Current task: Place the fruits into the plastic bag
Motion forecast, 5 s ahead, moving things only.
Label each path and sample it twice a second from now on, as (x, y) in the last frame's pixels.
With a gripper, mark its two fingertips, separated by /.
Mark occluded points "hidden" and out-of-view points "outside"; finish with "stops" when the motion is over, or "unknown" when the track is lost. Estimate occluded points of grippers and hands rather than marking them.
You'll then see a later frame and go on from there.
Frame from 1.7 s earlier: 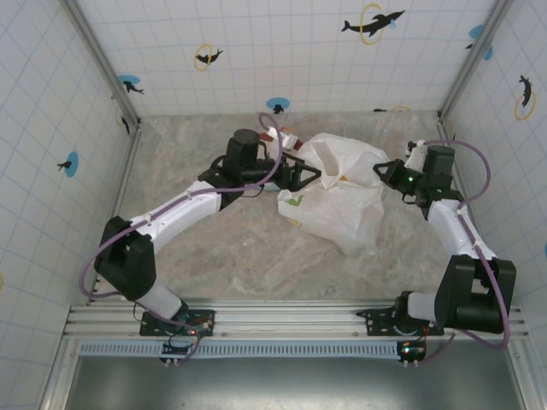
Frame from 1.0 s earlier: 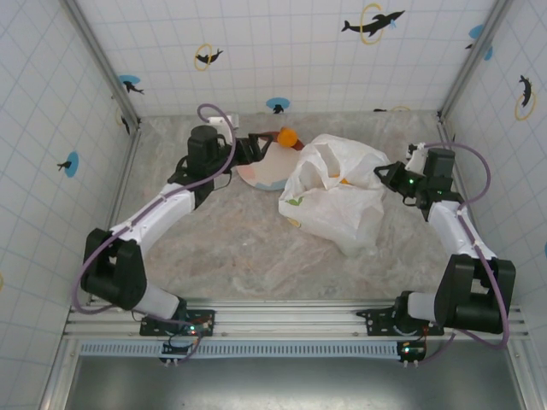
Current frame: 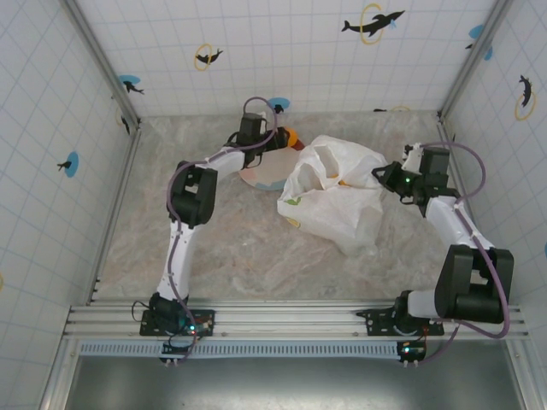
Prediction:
orange: (287, 137) (288, 137) (287, 138) (279, 140) (290, 152) (340, 179) (339, 186) (338, 193) (323, 196) (318, 197) (317, 197)
robot's left gripper: (268, 140)/(289, 135) (276, 138)/(294, 133) (283, 136)/(294, 133) (274, 144)/(286, 140) (289, 150)/(302, 153) (335, 173)/(348, 180) (326, 178)/(341, 186) (332, 187)/(348, 195) (328, 184)/(346, 192) (315, 172)/(332, 181) (285, 175)/(301, 184)
robot's right gripper: (372, 171)/(372, 171) (372, 172)/(372, 172) (371, 173)/(371, 173) (370, 173)/(370, 173) (361, 170)/(361, 170) (351, 169)/(351, 169) (358, 167)/(358, 167) (359, 168)/(359, 168) (360, 169)/(360, 169) stops

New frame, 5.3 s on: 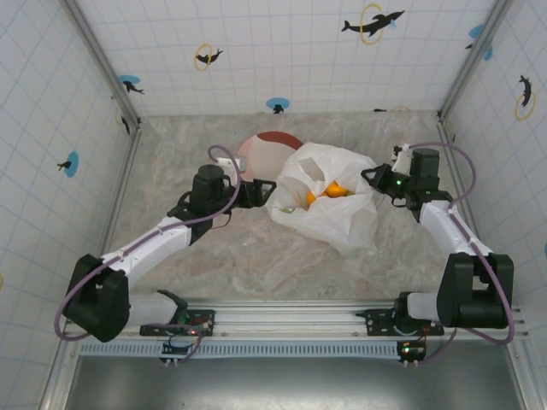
orange: (316, 197) (316, 197) (320, 195) (335, 169) (337, 166) (338, 162) (339, 160) (337, 159) stops
white plastic bag: (327, 196) (328, 196) (334, 190) (349, 167) (345, 167) (341, 167) (337, 167) (332, 168) (327, 169) stops
robot's left gripper: (255, 184)/(275, 185) (276, 204)/(286, 203) (300, 189)/(300, 189) (322, 159)/(322, 159) (330, 141)/(330, 141) (327, 141)/(327, 141) (316, 145)/(319, 145) (304, 145)/(321, 143) (272, 148)/(298, 150) (197, 192)/(227, 188) (154, 222)/(183, 212)
robot's right gripper: (362, 172)/(362, 172) (362, 172)/(362, 172) (365, 170)/(365, 170) (381, 151)/(381, 151) (380, 144)/(380, 144) (369, 139)/(369, 139) (360, 145)/(360, 145) (366, 135)/(373, 143) (385, 122)/(402, 134) (393, 181)/(421, 193) (391, 222)/(421, 232)

